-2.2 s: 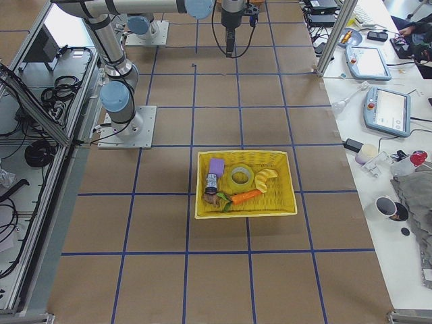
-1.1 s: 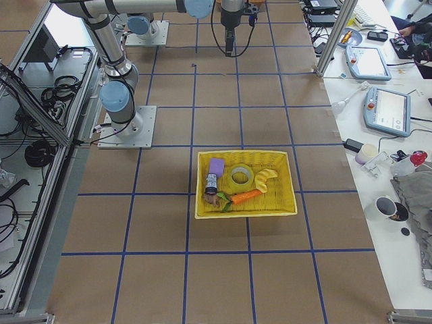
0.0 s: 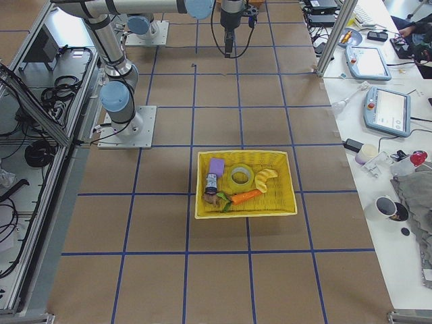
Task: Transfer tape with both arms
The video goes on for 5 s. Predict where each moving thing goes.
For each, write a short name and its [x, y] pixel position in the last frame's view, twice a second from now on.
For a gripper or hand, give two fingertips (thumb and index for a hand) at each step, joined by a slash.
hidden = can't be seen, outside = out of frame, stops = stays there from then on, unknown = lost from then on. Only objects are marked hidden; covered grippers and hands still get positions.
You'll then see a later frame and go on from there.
yellow tape roll: [240, 176] [240, 176] [240, 176] [240, 176] [240, 176] [240, 176] [240, 176] [241, 158] [241, 131] [241, 104] [230, 79]
robot's right gripper: [228, 43]/[227, 57] [227, 44]/[226, 58] [226, 46]/[226, 59] [237, 79]/[233, 93] [251, 127]/[245, 143] [249, 156]/[242, 171] [247, 164]/[239, 178] [244, 169]/[241, 174] [250, 150]/[249, 154] [250, 99]/[249, 101] [236, 70]/[233, 72]

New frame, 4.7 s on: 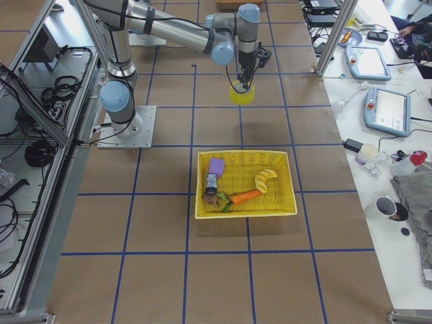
yellow tape roll: [242, 93] [223, 71] [219, 69] [219, 70] [219, 71] [219, 71] [219, 71] [219, 71] [219, 71] [222, 68] [228, 62]
robot's left gripper: outside outside outside outside outside outside/[236, 1] [230, 41]/[230, 50] [222, 57]/[221, 66] [223, 58]/[222, 68] [221, 62]/[221, 72] [224, 64]/[224, 66]
robot's right gripper: [246, 84]/[244, 87] [230, 65]/[227, 67] [225, 64]/[223, 66] [230, 57]/[224, 64] [240, 51]/[233, 62] [238, 58]/[234, 70] [232, 53]/[229, 66] [231, 52]/[229, 65] [229, 49]/[229, 62] stops

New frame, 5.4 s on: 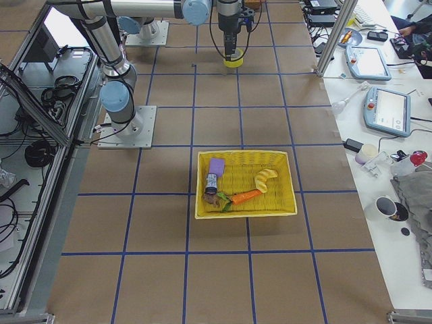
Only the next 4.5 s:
yellow tape roll: [234, 58] [241, 38] hidden hidden hidden hidden hidden hidden hidden hidden
hand on the left: outside outside [13, 55]/[19, 58] [23, 48]/[28, 52] [33, 42]/[36, 46] [43, 36]/[45, 40] outside outside outside outside
hand on the right: outside outside [68, 27]/[73, 33] [63, 35]/[68, 41] [59, 43]/[63, 50] [53, 51]/[58, 58] [24, 35]/[28, 42] outside outside outside
robot's left gripper: [233, 51]/[233, 53] [244, 15]/[244, 17] outside outside outside outside outside outside outside outside

